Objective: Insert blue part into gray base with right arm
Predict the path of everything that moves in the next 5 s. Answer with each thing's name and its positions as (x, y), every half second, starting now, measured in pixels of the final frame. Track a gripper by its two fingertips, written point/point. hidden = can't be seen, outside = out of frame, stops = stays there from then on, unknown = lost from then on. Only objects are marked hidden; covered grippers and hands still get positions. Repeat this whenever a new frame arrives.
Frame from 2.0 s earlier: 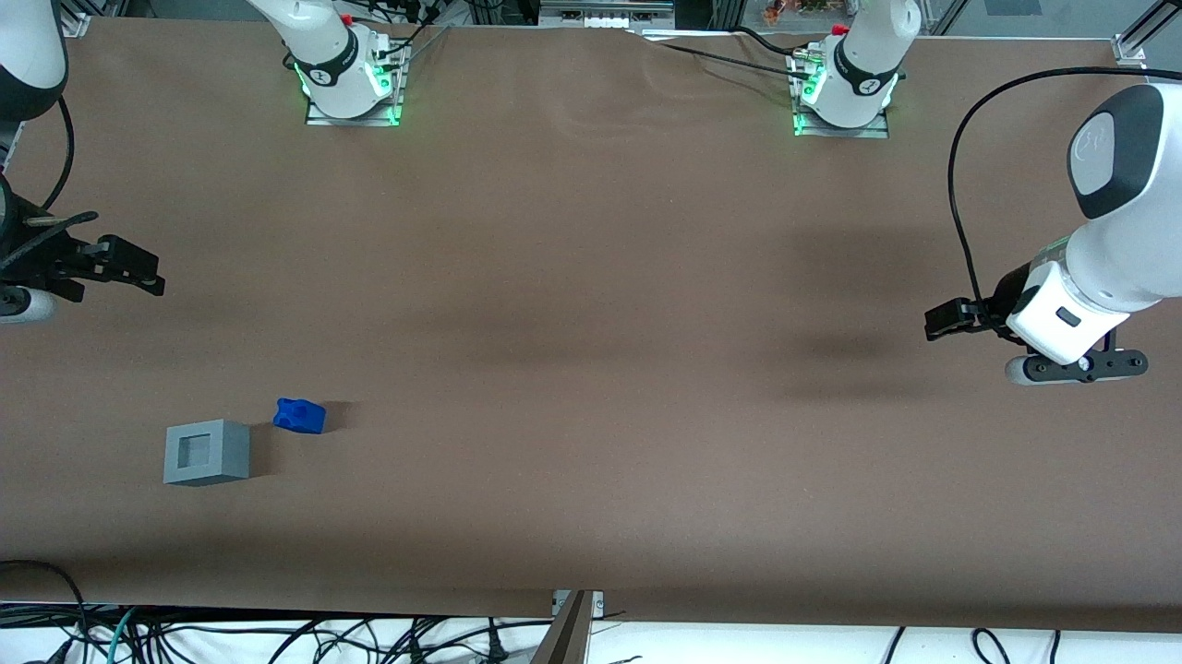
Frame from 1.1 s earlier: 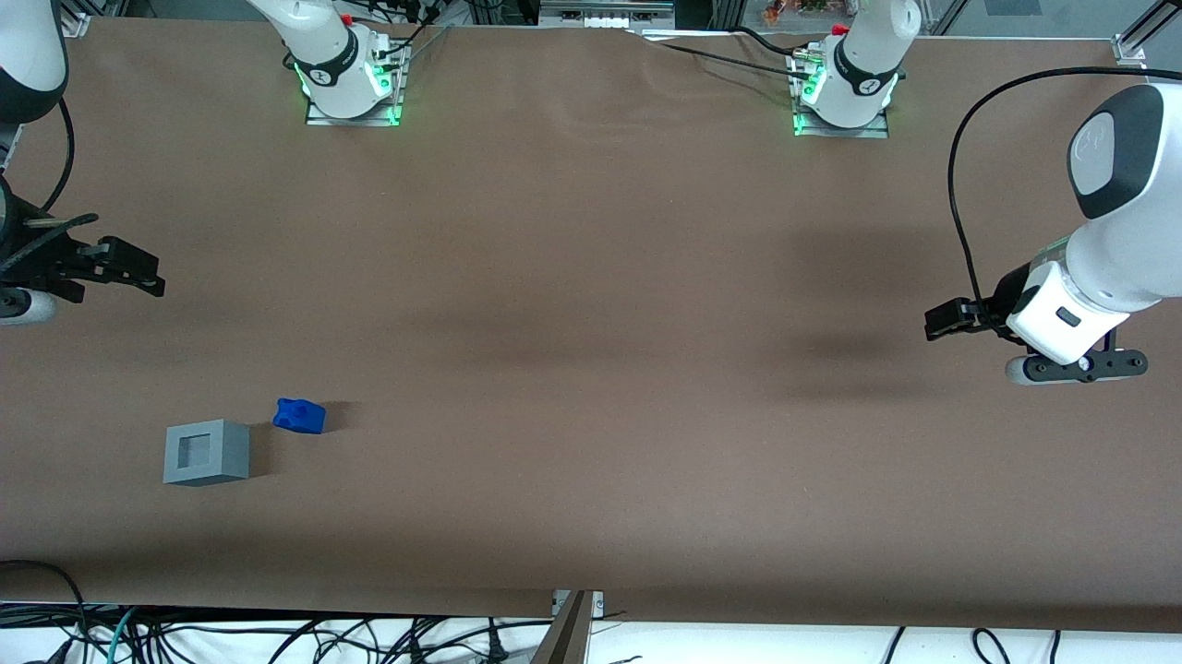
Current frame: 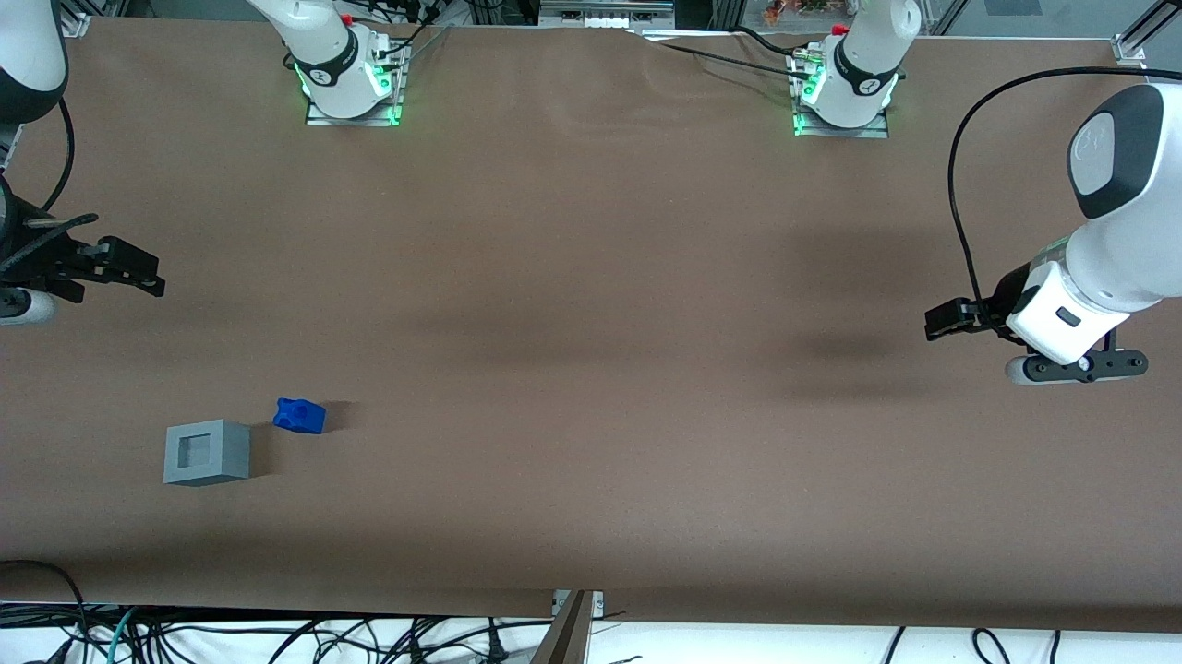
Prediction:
blue part: (299, 417) (299, 417) (299, 417) (299, 417) (299, 417) (299, 417) (299, 417) (296, 420) (238, 423) (207, 433) (189, 444)
gripper: (85, 296)/(158, 290) (85, 296)/(158, 290) (93, 313)/(165, 307) (153, 366)/(216, 359) (228, 406)/(283, 405) (255, 421)/(307, 421) (266, 425)/(315, 424) (278, 429)/(305, 429) (226, 434)/(256, 431) (146, 446)/(179, 439) (150, 466)/(183, 460)

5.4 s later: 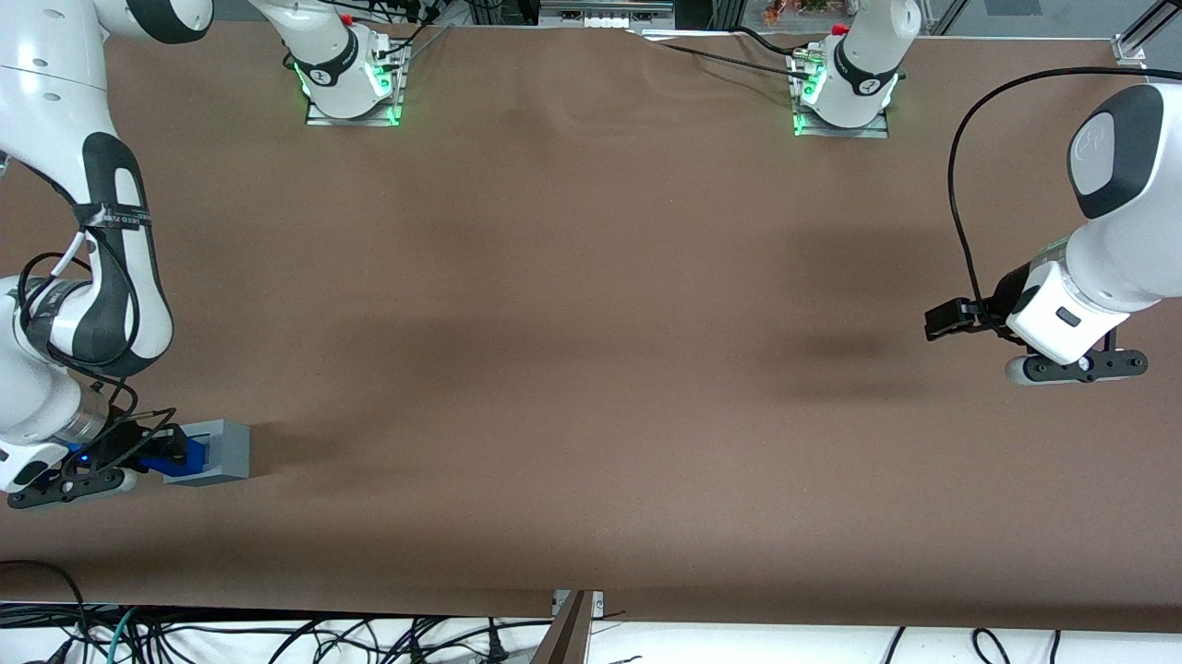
gripper: (151, 467)/(184, 460) (152, 466)/(184, 459) (158, 461)/(189, 454) (158, 460)/(189, 454) (179, 453)/(212, 447) (165, 459)/(220, 447) (137, 455)/(200, 438) (117, 422)/(184, 405) (132, 348)/(202, 341) (96, 304)/(170, 297) (90, 287)/(164, 283)

